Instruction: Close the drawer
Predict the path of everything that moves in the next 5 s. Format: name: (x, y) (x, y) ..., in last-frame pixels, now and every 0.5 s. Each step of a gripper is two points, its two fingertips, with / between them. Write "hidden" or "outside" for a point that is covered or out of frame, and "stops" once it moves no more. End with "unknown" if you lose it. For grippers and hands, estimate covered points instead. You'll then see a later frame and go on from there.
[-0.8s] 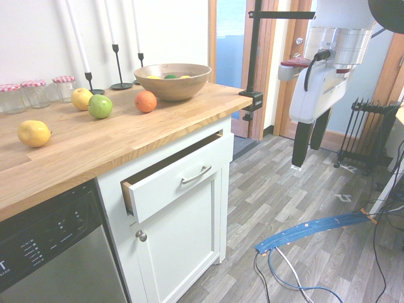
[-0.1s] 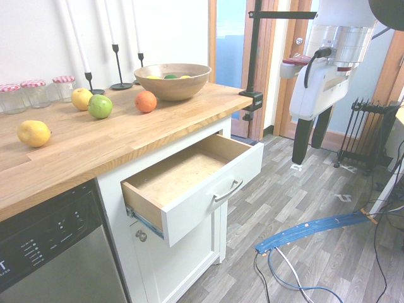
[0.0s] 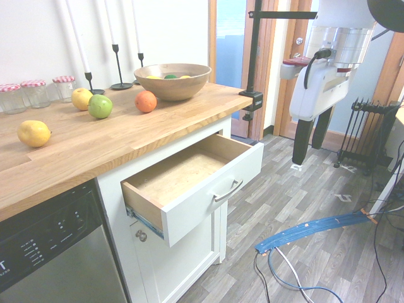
gripper: (314, 144)/(299, 157) (310, 171)/(295, 184) (292, 184)/(277, 198) (280, 191)/(265, 204) (269, 201)/(255, 214) (260, 203)/(246, 216) (256, 201)/(242, 214) (254, 203)/(245, 212) (251, 205)/(247, 209) (246, 206)/(246, 207) (236, 202)/(236, 202)

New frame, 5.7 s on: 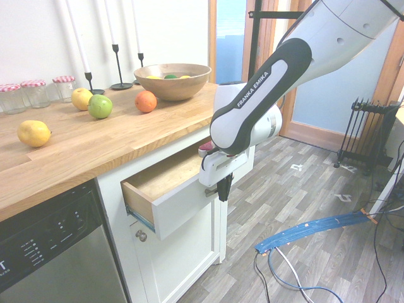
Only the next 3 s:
white wooden drawer: (189, 183) (184, 180) (180, 176) stops
gripper: (222, 196)/(222, 196) (213, 187)/(213, 187) (204, 185)/(204, 185) (202, 183)/(202, 183) (202, 183)/(202, 183) (213, 173)/(208, 176) (246, 171)/(237, 179)

